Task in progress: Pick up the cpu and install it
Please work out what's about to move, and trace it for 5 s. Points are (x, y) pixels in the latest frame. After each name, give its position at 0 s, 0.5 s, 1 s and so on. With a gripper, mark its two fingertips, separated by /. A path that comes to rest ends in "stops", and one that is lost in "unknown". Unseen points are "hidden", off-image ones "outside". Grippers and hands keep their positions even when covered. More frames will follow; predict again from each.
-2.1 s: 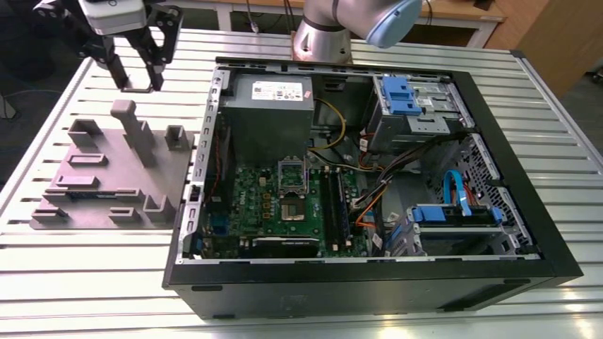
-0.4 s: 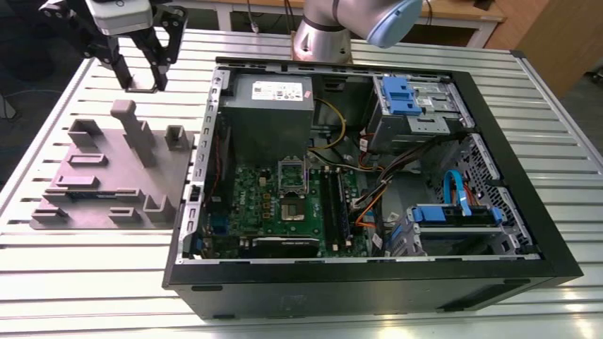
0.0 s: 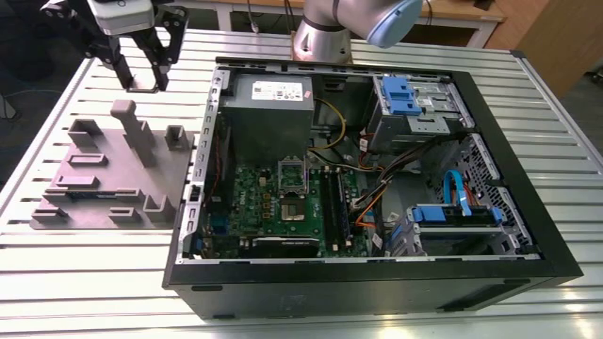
silver square CPU chip: (143, 83) (145, 83) (146, 83) (147, 83) (148, 83) (149, 83) (150, 83) (151, 83) (153, 83) (156, 83) (158, 84)
gripper: (163, 91)/(132, 89) (164, 91)/(134, 89) (165, 91)/(135, 89) (166, 91)/(136, 89) (167, 91)/(137, 89) (168, 91)/(138, 90) (169, 91)/(138, 90) (170, 91)/(139, 90) (171, 91)/(140, 90) (177, 91)/(147, 90) (178, 91)/(148, 90)

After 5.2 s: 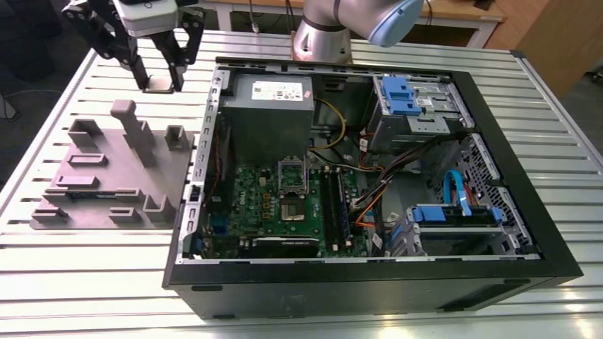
silver square CPU chip: (159, 84) (161, 84) (163, 84) (165, 84) (167, 84) (169, 84) (171, 84) (172, 84) stops
gripper: (179, 91)/(148, 90) (180, 91)/(149, 90) (182, 91)/(151, 90) (184, 91)/(154, 90) (186, 92)/(156, 90) (187, 92)/(157, 90) (189, 92)/(159, 90) (190, 92)/(160, 90) stops

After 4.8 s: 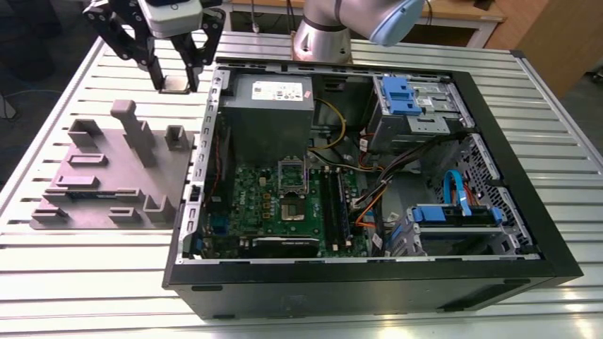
silver square CPU chip: (175, 84) (177, 84) (178, 84) (180, 84) (181, 84) (183, 84) (185, 84) (187, 85) (189, 85) stops
gripper: (194, 92)/(164, 90) (195, 92)/(165, 90) (197, 92)/(166, 90) (198, 92)/(168, 90) (199, 92)/(169, 90) (200, 92)/(170, 90) (202, 92)/(172, 90) (205, 92)/(175, 91) (207, 92)/(177, 91) stops

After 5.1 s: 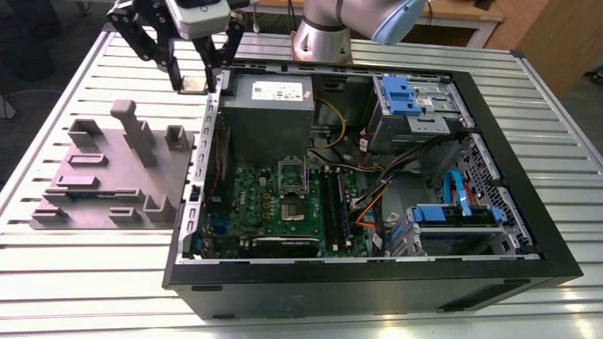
silver square CPU chip: (194, 85) (196, 85) (198, 85) (200, 85) (201, 85) (203, 85) (205, 85) (207, 85) (208, 85) stops
gripper: (212, 92)/(182, 91) (214, 92)/(184, 91) (216, 92)/(186, 91) (217, 92)/(188, 91) (219, 92)/(189, 91) (221, 92)/(191, 91) (222, 92)/(192, 91) (224, 93)/(194, 91) (225, 93)/(196, 91) stops

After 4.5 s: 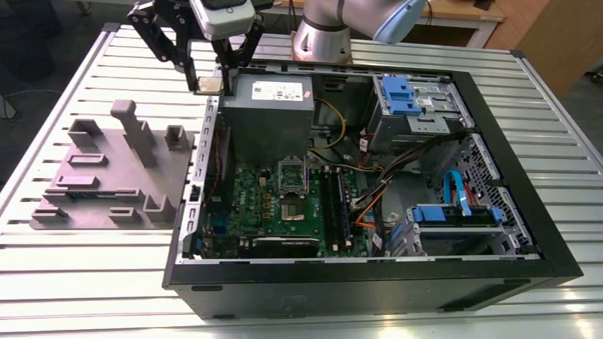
silver square CPU chip: (210, 85) (212, 85) (214, 86) (215, 86) (217, 86) (219, 86) (222, 86) (224, 86) (227, 86) (230, 86) (232, 86)
gripper: (227, 93)/(197, 91) (229, 93)/(199, 91) (230, 93)/(201, 91) (232, 93)/(203, 91) (234, 93)/(204, 91) (236, 93)/(206, 91) (238, 93)/(208, 91) (241, 93)/(211, 92) (243, 93)/(214, 92) (246, 93)/(216, 92) (248, 93)/(219, 92)

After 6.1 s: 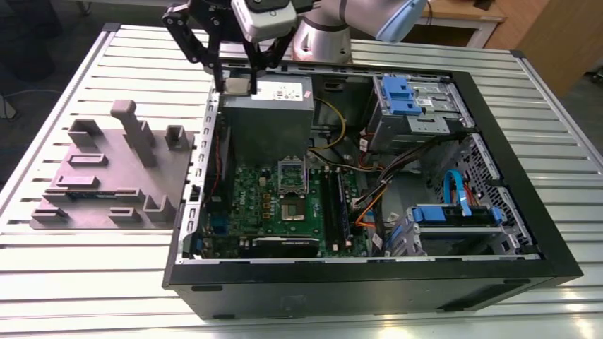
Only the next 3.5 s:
silver square CPU chip: (237, 87) (239, 87) (241, 87) (243, 87) (245, 87) (246, 87) stops
gripper: (253, 93)/(224, 92) (255, 93)/(226, 92) (257, 93)/(228, 92) (259, 93)/(230, 92) (261, 93)/(232, 92) (262, 94)/(233, 92) stops

